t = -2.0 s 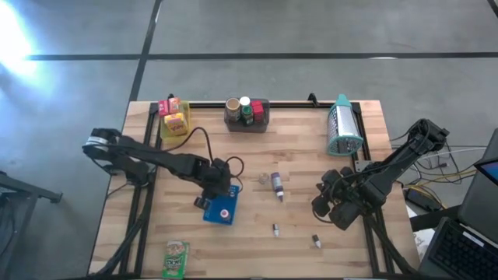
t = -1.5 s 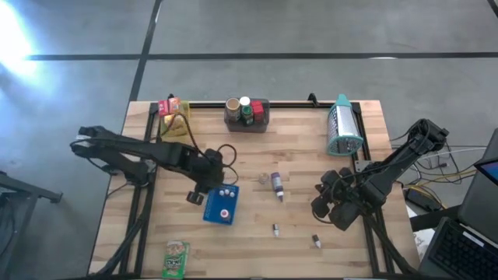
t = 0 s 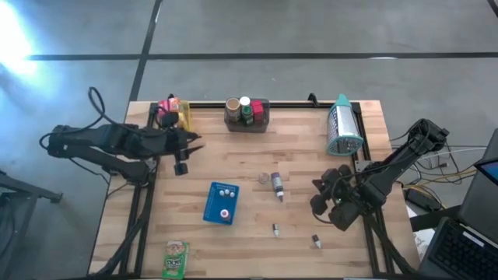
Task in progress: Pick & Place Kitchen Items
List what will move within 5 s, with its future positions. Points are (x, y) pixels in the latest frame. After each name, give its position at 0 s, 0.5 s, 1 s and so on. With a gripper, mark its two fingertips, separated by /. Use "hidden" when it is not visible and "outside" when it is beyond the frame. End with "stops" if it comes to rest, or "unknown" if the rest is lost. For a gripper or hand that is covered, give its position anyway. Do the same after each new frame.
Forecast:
robot's left gripper: (201, 136)/(203, 145) (202, 131)/(205, 139) (200, 123)/(204, 131) (200, 123)/(204, 131) (202, 123)/(206, 132) (219, 127)/(223, 146) (237, 141)/(237, 160) (256, 157)/(254, 174) (264, 167)/(262, 184) stops
robot's right gripper: (313, 181)/(313, 181) (327, 169)/(327, 169) (331, 158)/(331, 158) (337, 154)/(337, 154) stops

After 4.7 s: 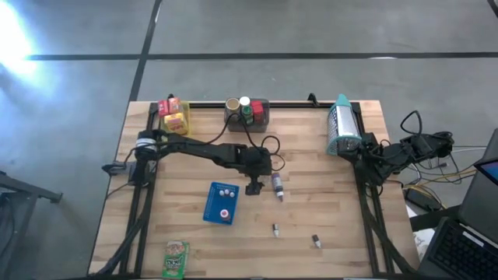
small clear glass jar: (264, 179) (264, 179) (264, 178) (262, 171) (259, 148) (253, 131) (247, 121) (242, 116) (240, 115) (240, 117) (239, 119)
robot's left gripper: (265, 170)/(264, 185) (265, 170)/(264, 183) (265, 170)/(264, 179) (264, 166)/(263, 175) (260, 140)/(262, 149) (254, 125)/(257, 134) (241, 114)/(245, 123) (236, 108)/(241, 116) (234, 110)/(240, 117) (236, 113)/(242, 119) (236, 115)/(241, 121)

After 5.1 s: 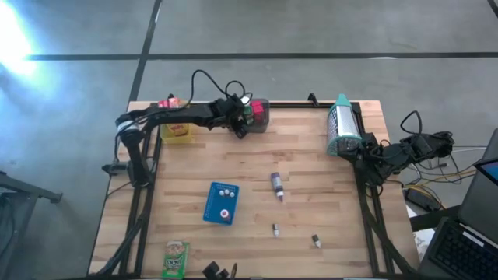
robot's left gripper: (236, 115)/(241, 122) (237, 118)/(242, 124) (236, 117)/(243, 124) (234, 111)/(241, 119) (227, 100)/(236, 108) (219, 95)/(227, 103) (209, 96)/(217, 105) (202, 95)/(209, 103) (204, 103)/(210, 113) (208, 110)/(214, 121) (208, 113)/(212, 127)

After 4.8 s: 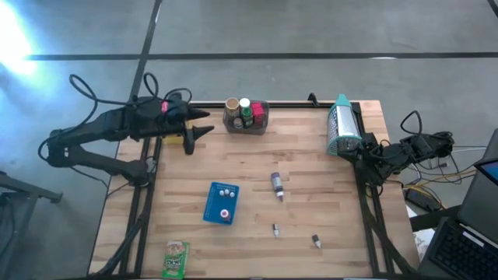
robot's left gripper: (209, 113)/(214, 125) (207, 117)/(210, 131) (196, 133)/(196, 147) (188, 134)/(191, 147) (215, 128)/(220, 139) (231, 135)/(237, 146) (218, 147)/(227, 157) (196, 163)/(208, 170) (177, 177)/(196, 186) (167, 207)/(188, 212) (165, 225)/(186, 227)

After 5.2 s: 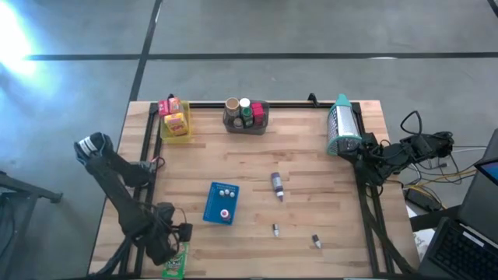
green snack box: (176, 260) (176, 260) (176, 260) (176, 260) (176, 260) (182, 255) (196, 240) (202, 213) (195, 178) (192, 153) (203, 140)
robot's left gripper: (165, 231)/(186, 234) (162, 250)/(184, 253) (162, 266)/(184, 269) (163, 267)/(184, 270) (165, 266)/(186, 269) (168, 263)/(188, 266) (193, 244)/(207, 249) (206, 220)/(211, 219) (200, 183)/(202, 173) (197, 164)/(195, 144) (203, 142)/(201, 121)

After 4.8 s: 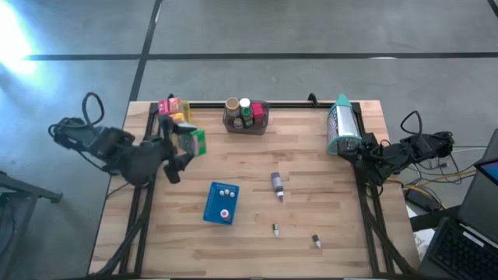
green snack box: (191, 142) (221, 139) (239, 137) (233, 143) (230, 148) (230, 152) (231, 154) (231, 154) (229, 154) stops
robot's left gripper: (199, 149)/(196, 128) (225, 140)/(226, 119) (243, 147)/(243, 126) (238, 151)/(237, 132) (232, 160)/(231, 143) (233, 162)/(233, 146) (235, 162)/(235, 147) (235, 162)/(235, 147) (235, 163)/(235, 145) (237, 161)/(237, 142) (240, 153)/(238, 132)

